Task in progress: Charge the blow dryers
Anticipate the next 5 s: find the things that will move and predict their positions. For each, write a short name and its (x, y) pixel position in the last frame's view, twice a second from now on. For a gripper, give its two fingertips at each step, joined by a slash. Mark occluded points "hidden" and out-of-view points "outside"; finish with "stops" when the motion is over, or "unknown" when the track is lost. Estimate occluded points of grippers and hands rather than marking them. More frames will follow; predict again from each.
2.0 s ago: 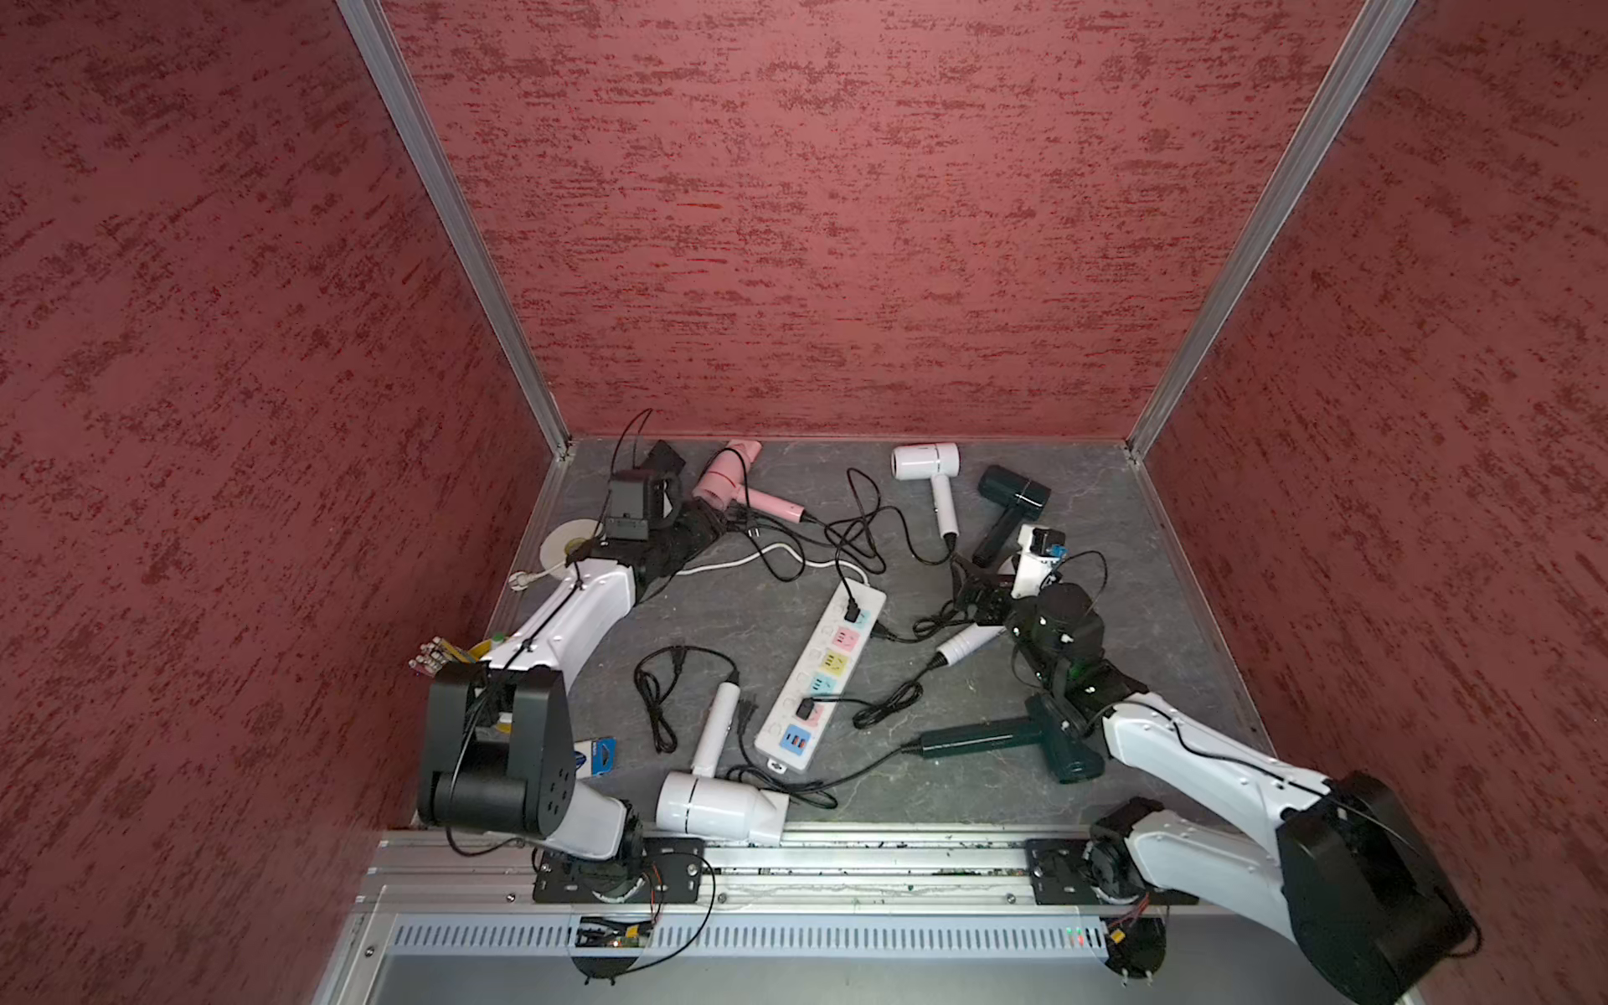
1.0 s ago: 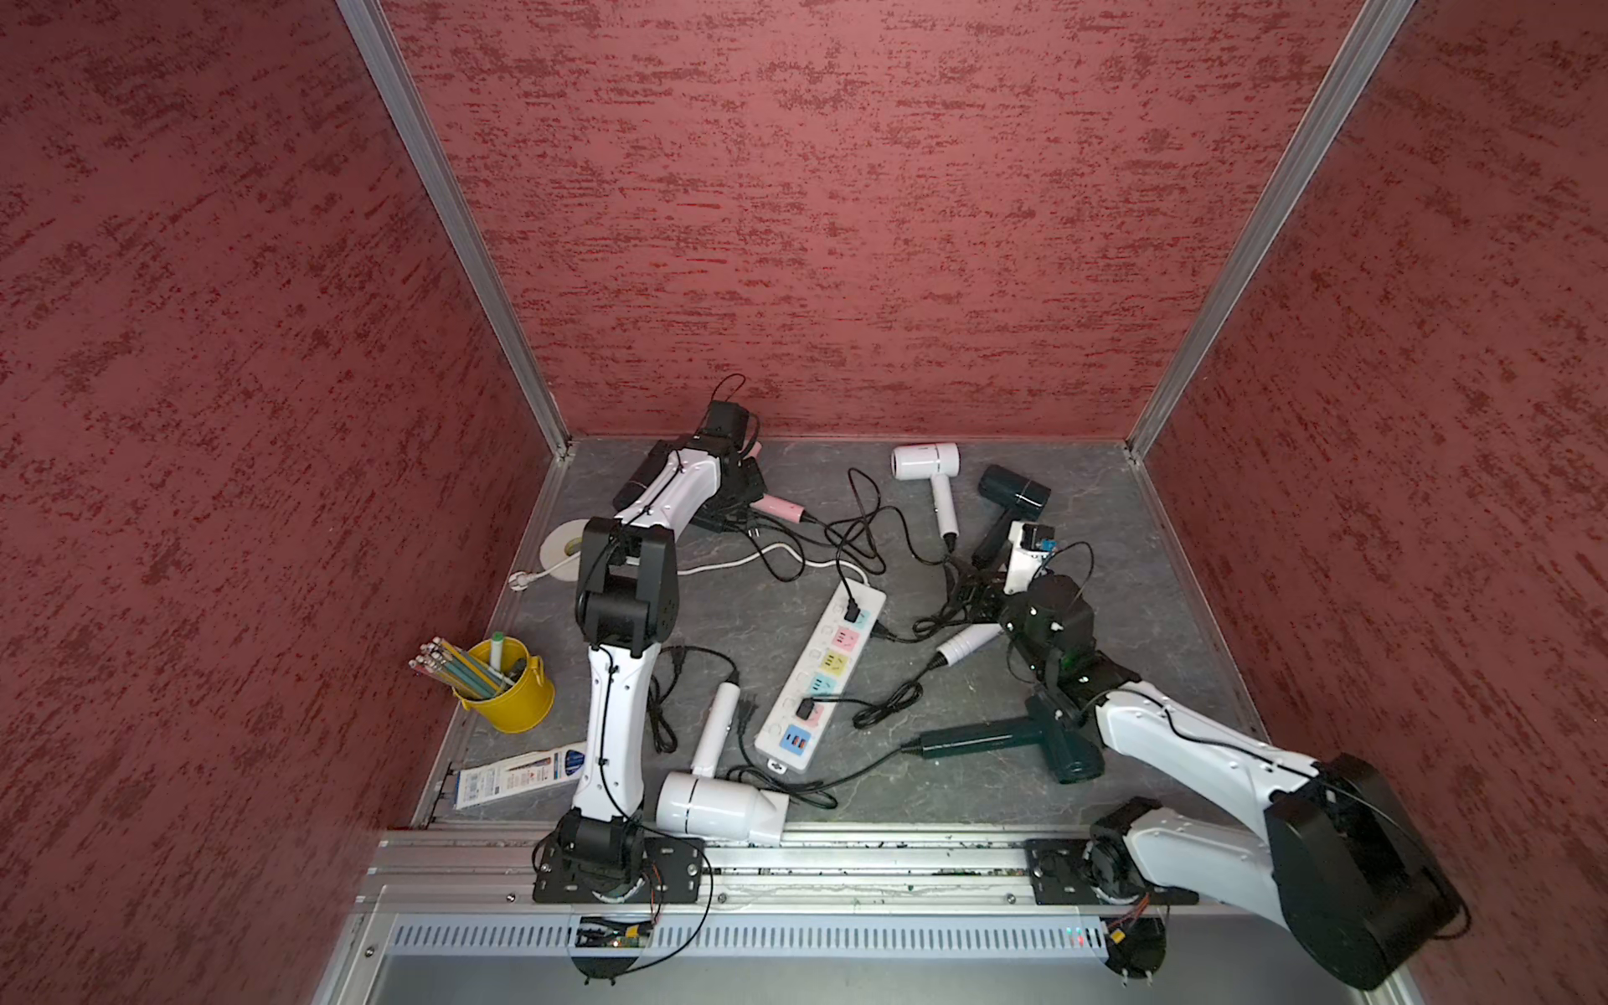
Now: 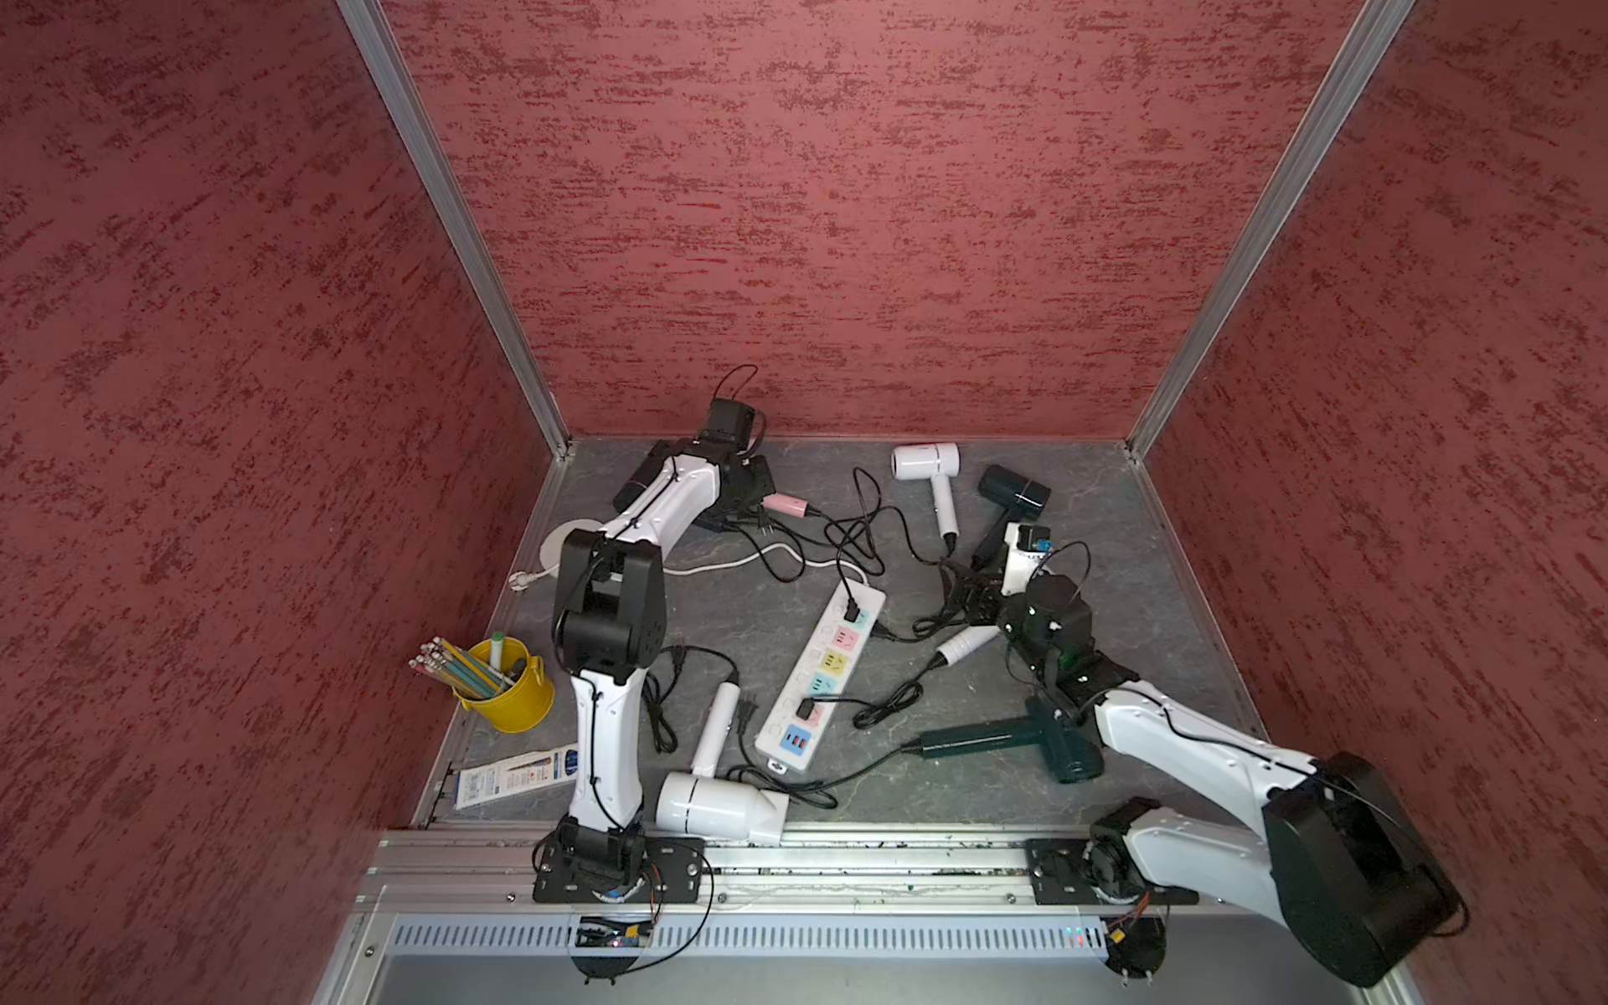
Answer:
black dryer plug: (756, 518) (754, 515) (766, 538) (794, 593) (786, 593) (791, 591) (804, 589) (812, 579) (830, 571) stops
robot's left gripper: (755, 493)/(756, 493) (742, 493)/(743, 493) (773, 517)/(774, 517) (784, 563)/(786, 563) (790, 561)/(791, 561) (794, 561)/(795, 561) (783, 563)/(816, 559) (781, 572)/(819, 565) (822, 563)/(836, 563) (842, 572)/(851, 574) (846, 575)/(853, 578)
robot's right gripper: (944, 561)/(999, 562) (935, 566)/(988, 562) (911, 567)/(952, 555) (858, 557)/(883, 540) (801, 585)/(817, 573) (793, 590)/(804, 582) (795, 588)/(799, 586) (818, 561)/(821, 560) (829, 554)/(831, 553) stops

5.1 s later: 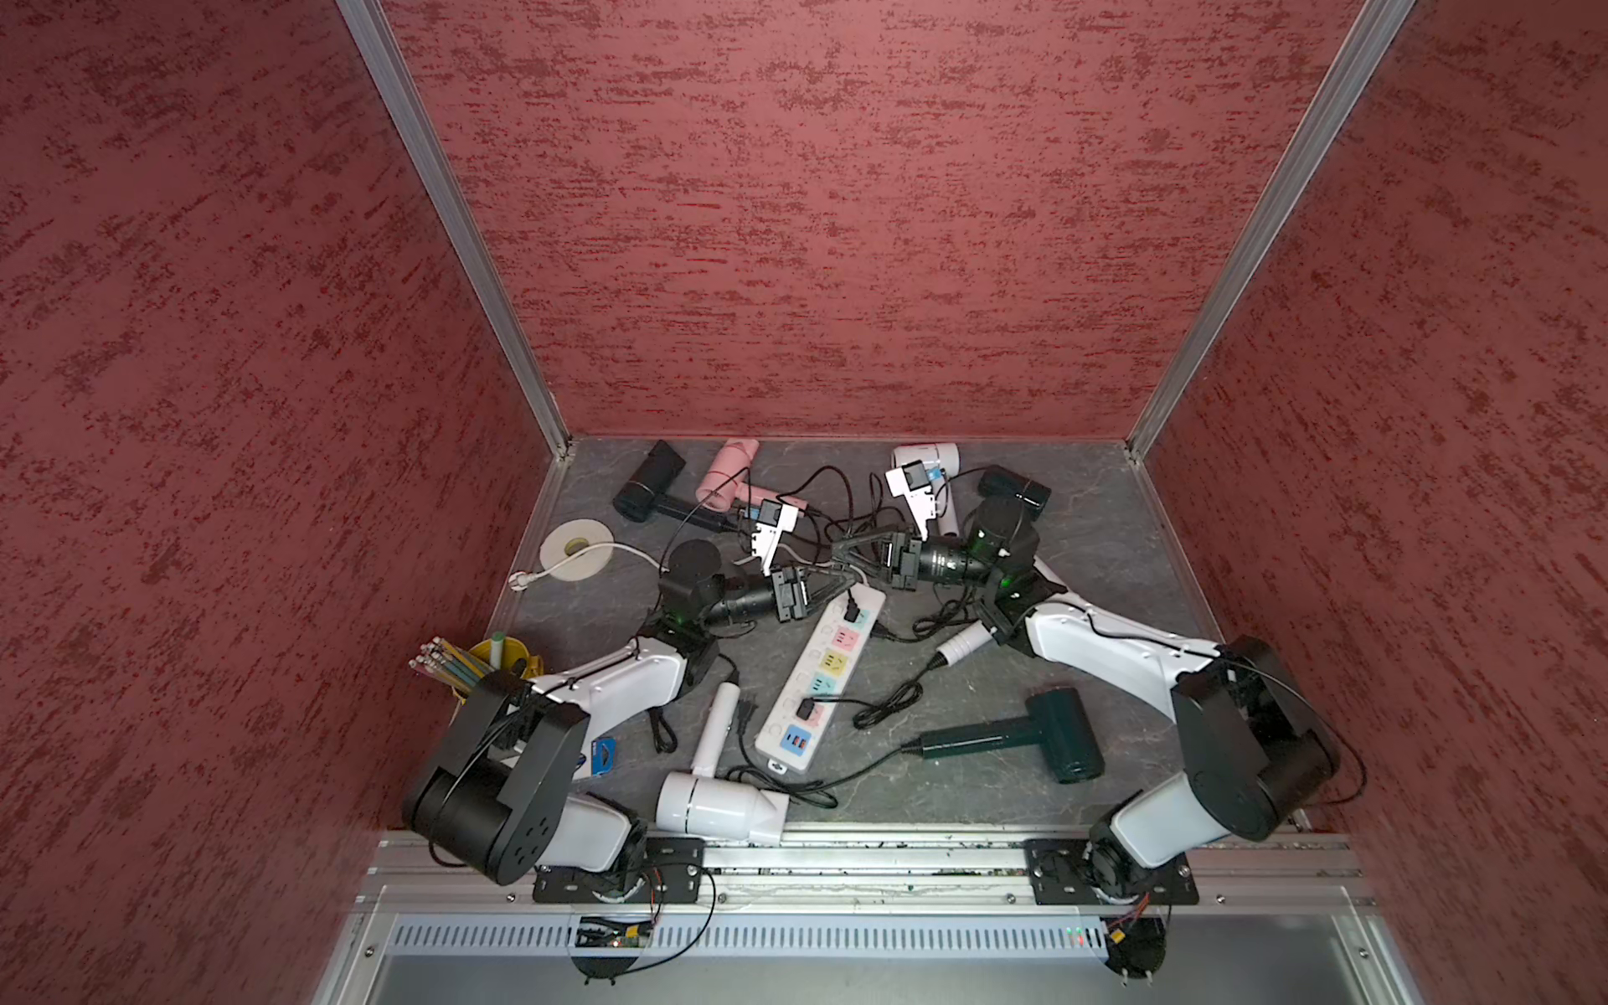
black dryer plug: (842, 575) (842, 575) (847, 575) (849, 603) (849, 606) (849, 606) (853, 609) (867, 608) (844, 621) (842, 633) (840, 633)
robot's left gripper: (846, 575)/(853, 578) (849, 577)/(851, 578) (847, 580)/(848, 580) (850, 587)/(853, 588) (848, 593)/(851, 595) (844, 591)/(847, 593) (834, 587)/(861, 605) (759, 560)/(810, 567) (737, 569)/(774, 553) stops
robot's right gripper: (834, 546)/(834, 545) (833, 553)/(834, 552) (835, 563)/(839, 558) (842, 556)/(865, 547) (840, 556)/(862, 551) (836, 571)/(847, 570) (838, 571)/(841, 571) (864, 602)/(868, 600) (840, 615)/(843, 612) (837, 634)/(840, 630) (835, 628)/(838, 624)

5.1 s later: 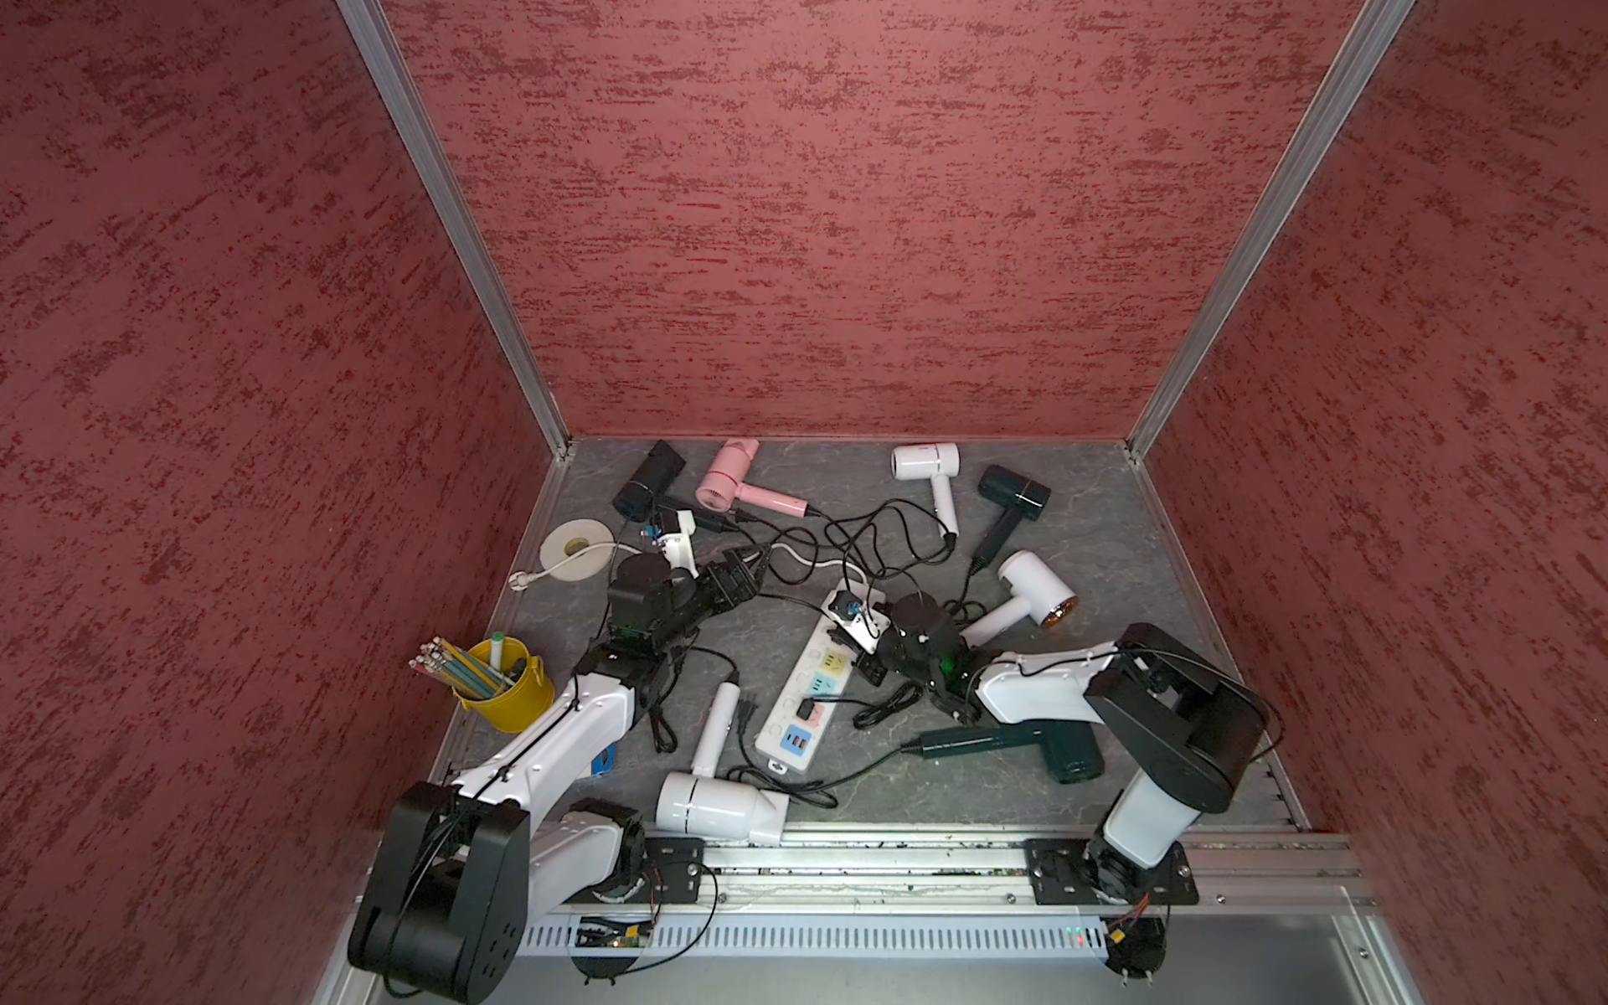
robot's left gripper: (731, 564)/(769, 548) (731, 564)/(769, 548) (731, 564)/(769, 548) (731, 564)/(769, 548) (731, 565)/(769, 549) (732, 569)/(770, 553) (734, 571)/(772, 555) (730, 571)/(774, 557) (707, 544)/(757, 520) (723, 525)/(768, 503) (751, 513)/(776, 490)
robot's right gripper: (835, 627)/(838, 622) (837, 626)/(840, 621) (837, 625)/(840, 620) (836, 625)/(839, 621) (845, 630)/(849, 626) (852, 620)/(856, 617) (856, 612)/(887, 592) (885, 575)/(937, 554) (910, 559)/(965, 552) (926, 551)/(984, 550) (926, 553)/(984, 552)

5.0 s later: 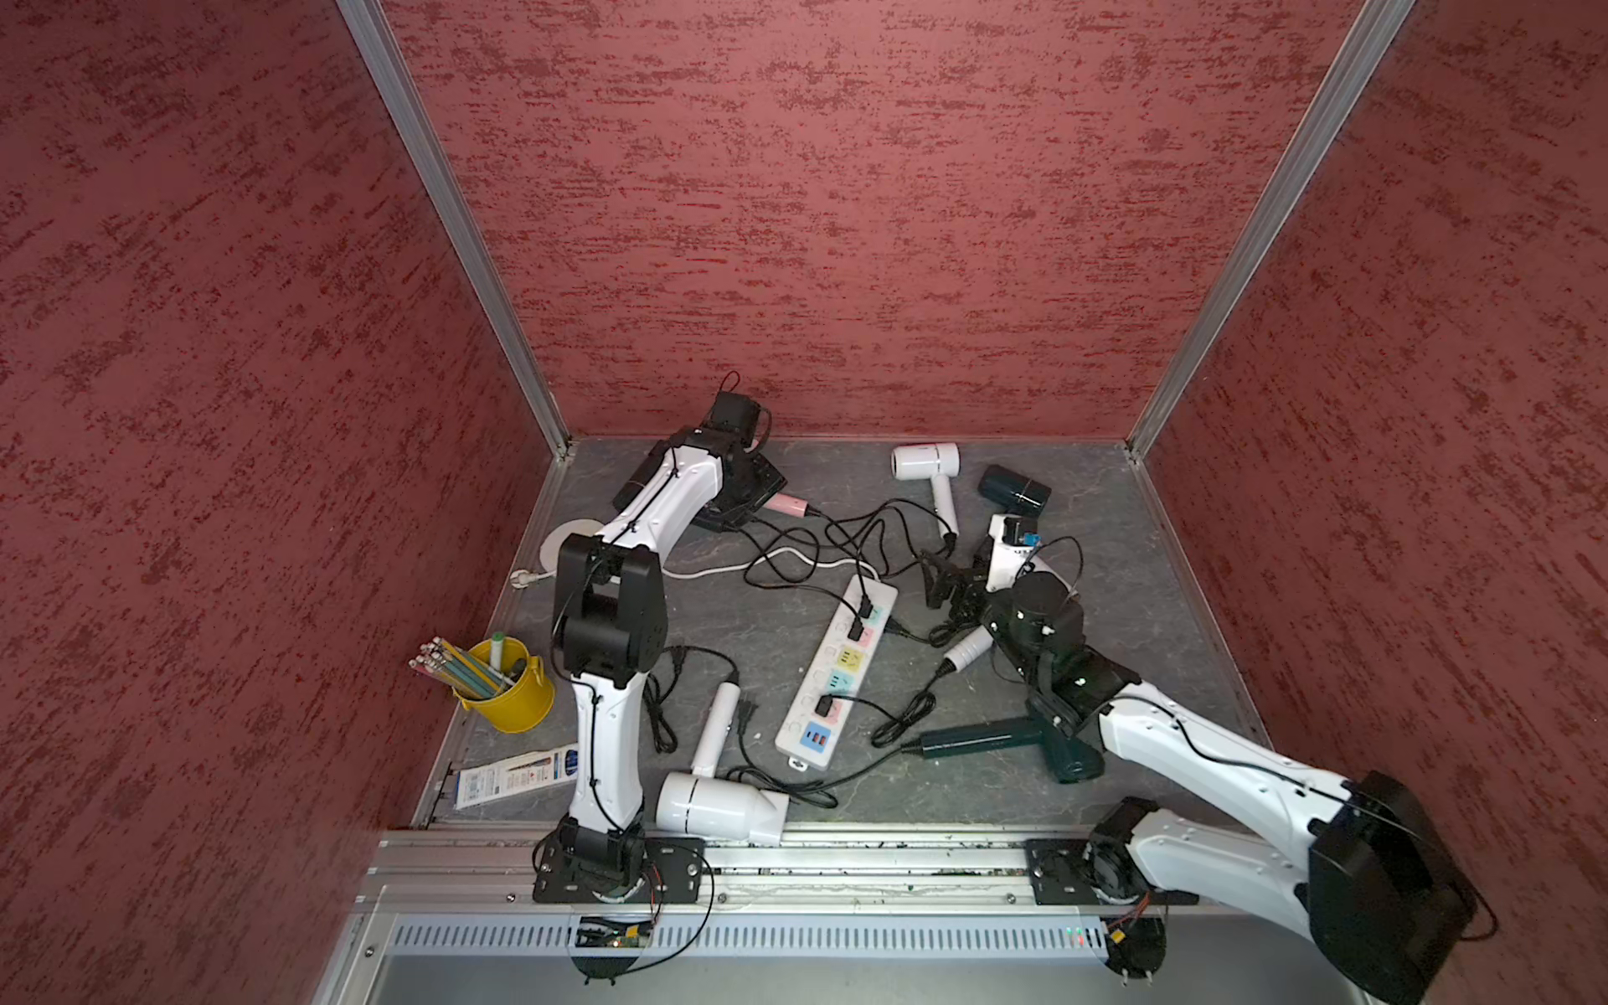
robot's left gripper: (751, 513)/(776, 490) (759, 530)/(774, 511) (765, 523)/(777, 507) (773, 531)/(783, 516) (767, 534)/(778, 517) (763, 534)/(776, 516) (758, 524)/(772, 506) (759, 530)/(771, 516) (770, 529)/(771, 528) (793, 503)/(794, 502) (818, 450)/(819, 449)

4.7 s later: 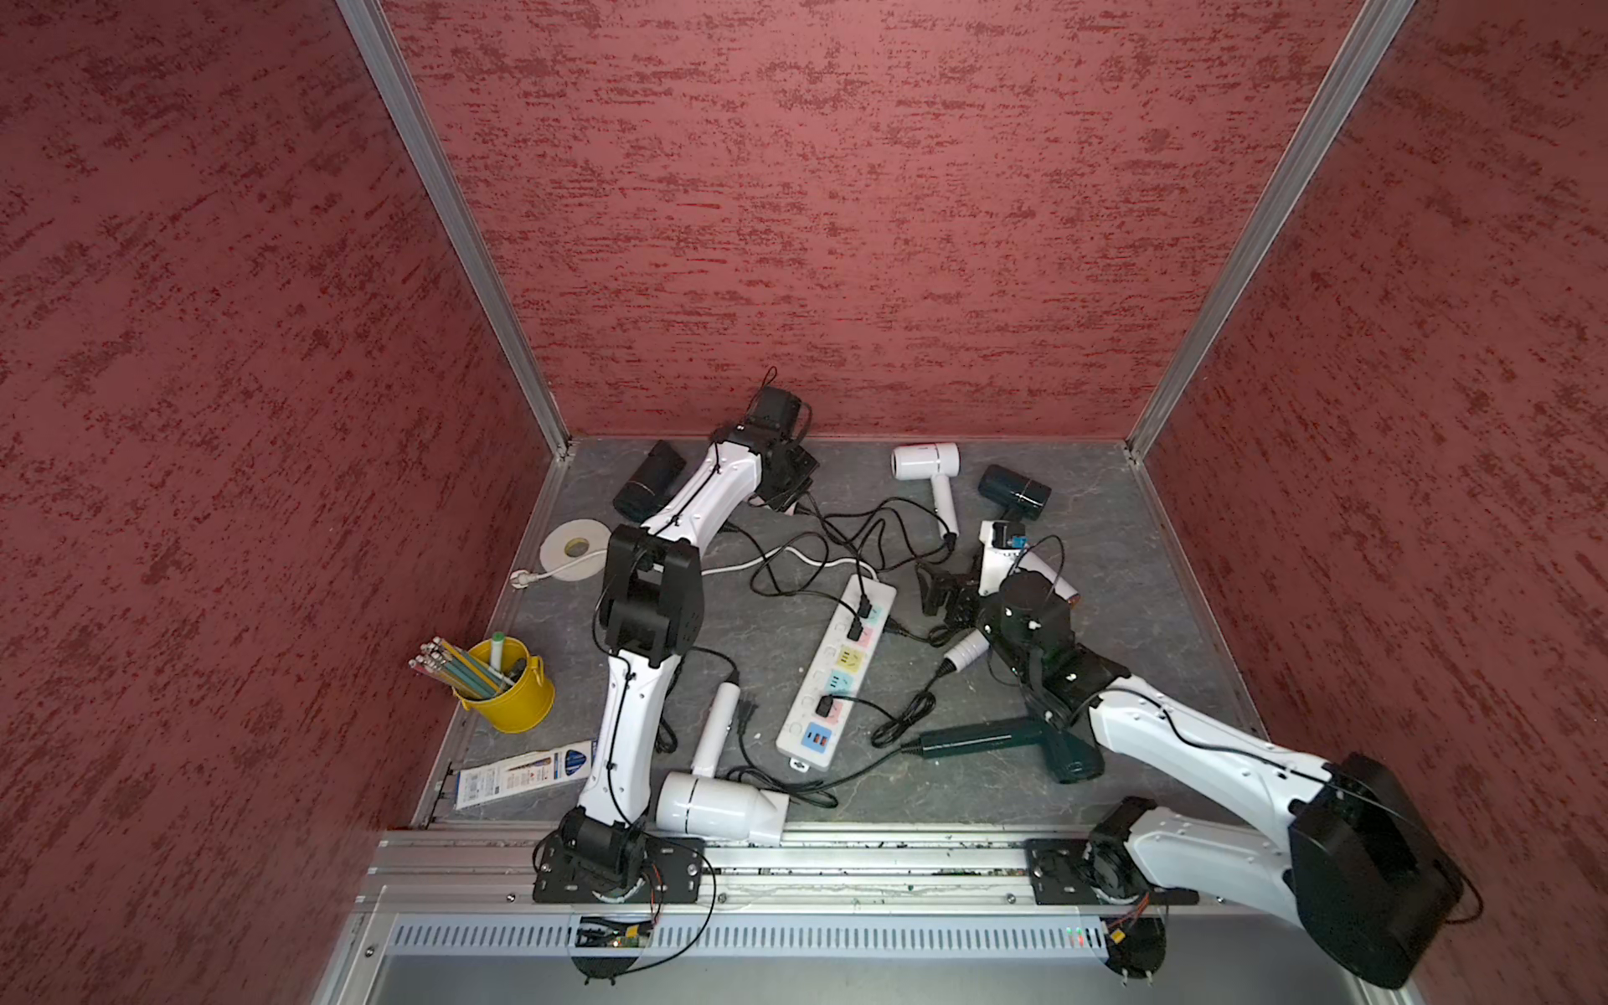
black dryer plug: hidden hidden hidden hidden hidden hidden (847, 430) (832, 465) (835, 482) (834, 495) (829, 500)
robot's left gripper: (803, 488)/(804, 487) (827, 433)/(828, 432) (891, 429)/(892, 428) (891, 466)/(893, 465) (887, 475)/(888, 474) (884, 483)/(895, 474) (792, 488)/(832, 454) (810, 493)/(833, 464) (810, 529)/(832, 494) (811, 542)/(827, 504) (811, 533)/(825, 488)
robot's right gripper: (921, 563)/(979, 562) (929, 560)/(988, 562) (953, 548)/(998, 550) (918, 511)/(945, 501) (883, 494)/(901, 484) (884, 504)/(886, 503) (886, 479)/(887, 478) (879, 520)/(880, 519) stops

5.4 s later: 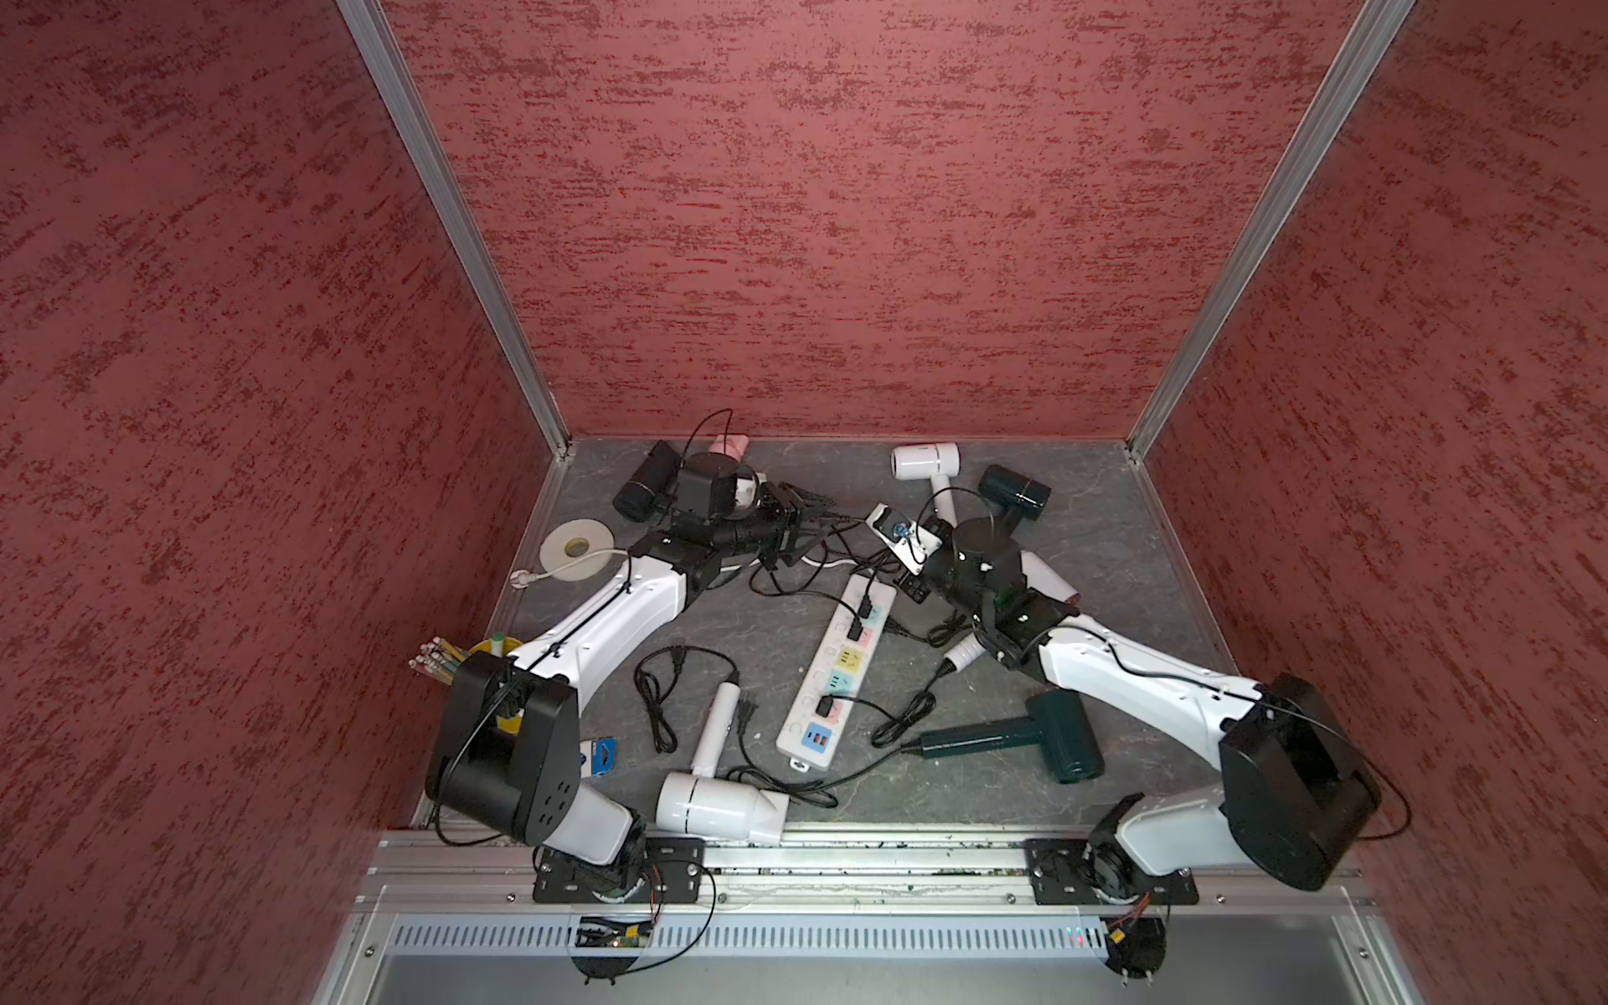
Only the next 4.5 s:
black dryer plug: (824, 505) (824, 506) (830, 515) (842, 528) (840, 539) (835, 540) (838, 540) (839, 540) (831, 529) (815, 515)
robot's left gripper: (824, 531)/(833, 502) (828, 522)/(833, 505) (831, 520)/(834, 511) (858, 536)/(864, 530) (853, 547)/(859, 542) (852, 543)/(857, 538) (854, 542)/(860, 537) (857, 544)/(863, 540) (851, 552)/(871, 536) (805, 540)/(836, 516)
robot's right gripper: (882, 532)/(883, 531) (879, 536)/(881, 534) (870, 552)/(886, 531) (858, 567)/(906, 527) (870, 552)/(897, 529) (859, 559)/(877, 539) (858, 560)/(869, 548) (856, 557)/(865, 546) (863, 555)/(866, 552) (959, 483)/(964, 481)

